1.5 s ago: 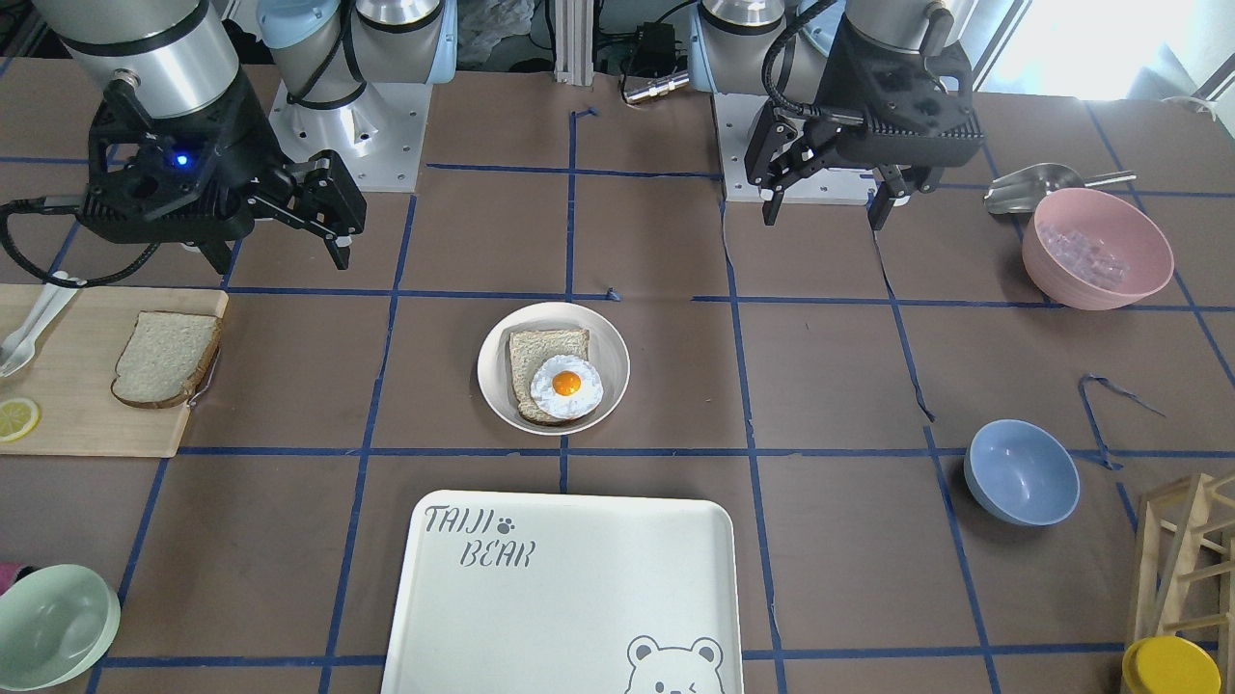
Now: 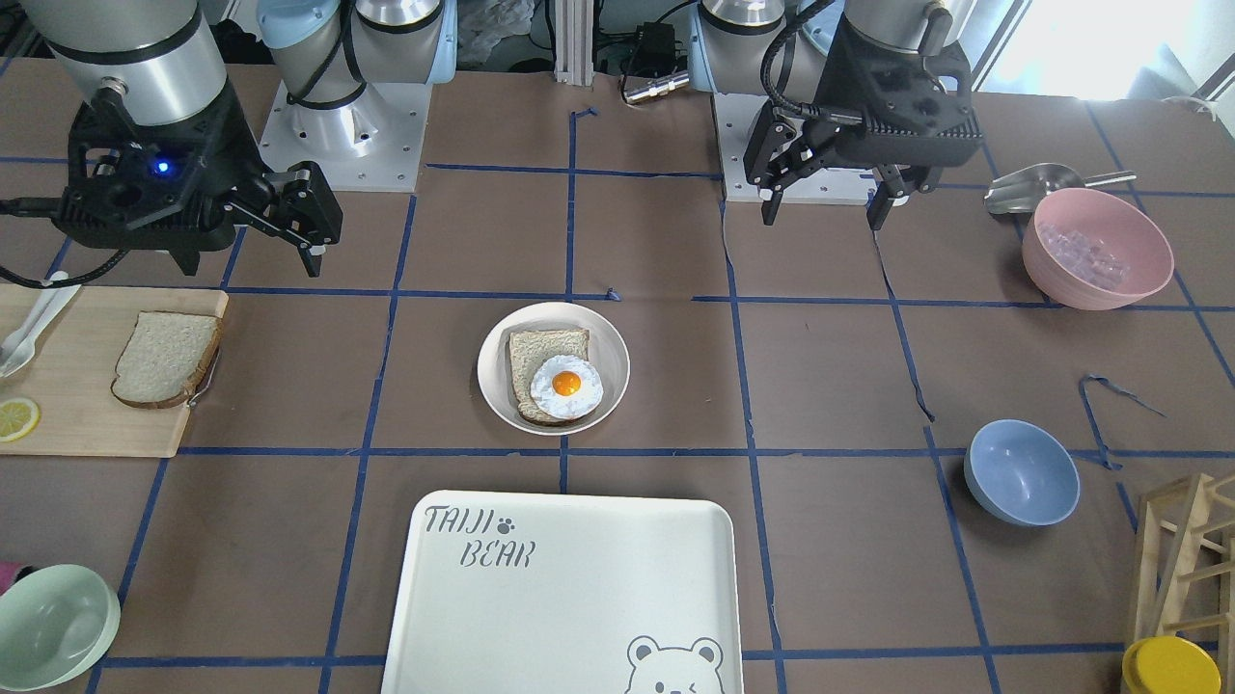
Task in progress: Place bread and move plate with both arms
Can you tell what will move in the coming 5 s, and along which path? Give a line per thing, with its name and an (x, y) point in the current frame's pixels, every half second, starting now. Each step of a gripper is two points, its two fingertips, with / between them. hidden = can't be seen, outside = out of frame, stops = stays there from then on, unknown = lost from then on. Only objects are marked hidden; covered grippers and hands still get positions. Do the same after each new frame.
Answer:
robot's right gripper: (312, 268)/(200, 266) (317, 268)/(207, 267) (316, 268)/(206, 266) (316, 268)/(206, 266) (320, 268)/(211, 267) (325, 267)/(218, 266) (325, 267)/(219, 265) (316, 279)/(214, 276) (245, 305)/(163, 287) (250, 320)/(178, 299) (247, 330)/(176, 308)

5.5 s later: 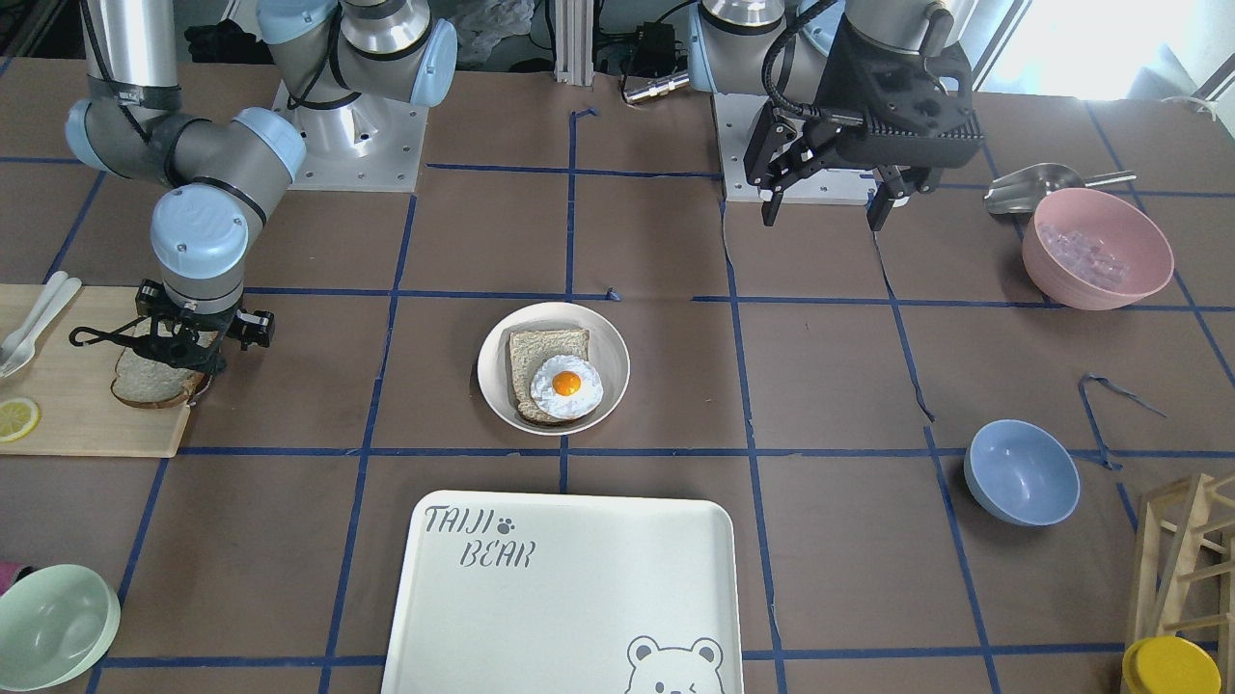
plain bread slice: (166, 357) (166, 357) (190, 372) (217, 390) (307, 393) (477, 379) (513, 378) (520, 373) (527, 371) stops
robot's left gripper: (860, 223)/(765, 220) (860, 223)/(766, 219) (860, 222)/(766, 219) (861, 222)/(766, 219) (861, 222)/(767, 219) (861, 222)/(767, 219) (861, 223)/(767, 219) (861, 222)/(767, 219) (861, 223)/(767, 219) (862, 229)/(767, 224) (819, 259)/(735, 254)
robot's right gripper: (240, 342)/(176, 326) (218, 337)/(189, 331) (215, 335)/(207, 334) (221, 348)/(212, 347) (349, 337)/(343, 337) (521, 321)/(516, 319) (539, 326)/(533, 325) (548, 321)/(541, 319) (570, 331)/(523, 318) (522, 339)/(441, 323) (401, 323)/(299, 320)

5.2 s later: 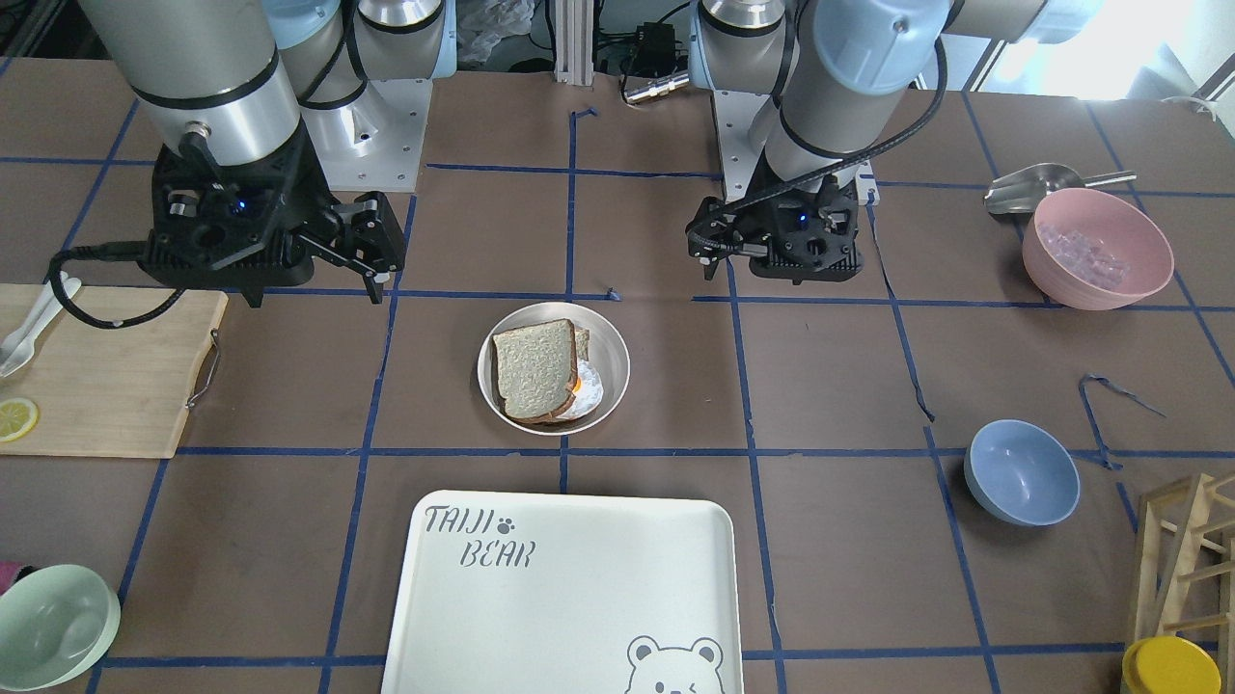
plain bread slice: (536, 370) (536, 370) (540, 366) (547, 360) (545, 365) (539, 404) (542, 477) (546, 531) (551, 585) (552, 596) (552, 596)
round white plate: (554, 368) (554, 368) (557, 365) (562, 361) (562, 366) (560, 402) (564, 470) (568, 523) (572, 575) (573, 586) (573, 586)
bread slice with fried egg: (552, 374) (552, 374) (555, 371) (560, 367) (560, 371) (558, 409) (563, 480) (566, 533) (570, 585) (571, 596) (571, 596)
robot's left gripper: (787, 276)/(709, 273) (710, 315)/(646, 322) (672, 331)/(615, 340) (654, 342)/(620, 348) (638, 350)/(633, 350) (628, 378)/(625, 379) (647, 444)/(644, 445) (645, 528)/(642, 529) (655, 547)/(650, 548) (687, 513)/(629, 527) (703, 378)/(628, 389)
robot's right gripper: (375, 297)/(267, 299) (327, 269)/(212, 278) (330, 249)/(219, 260) (332, 243)/(225, 252) (332, 242)/(224, 251) (333, 243)/(225, 252) (326, 255)/(215, 261) stops

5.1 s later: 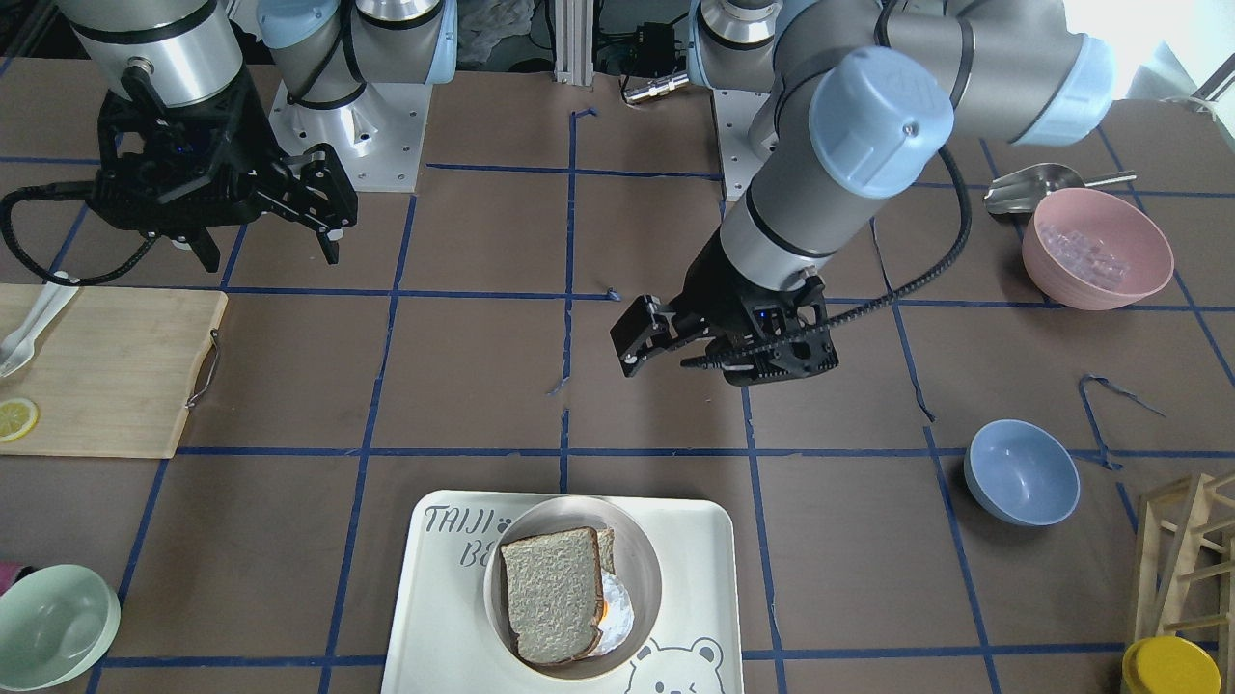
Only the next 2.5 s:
robot's left gripper: (705, 361)/(628, 371) (733, 231)/(650, 234) (802, 206)/(713, 198) (871, 232)/(777, 227) (882, 260)/(786, 255) (881, 258)/(784, 253)

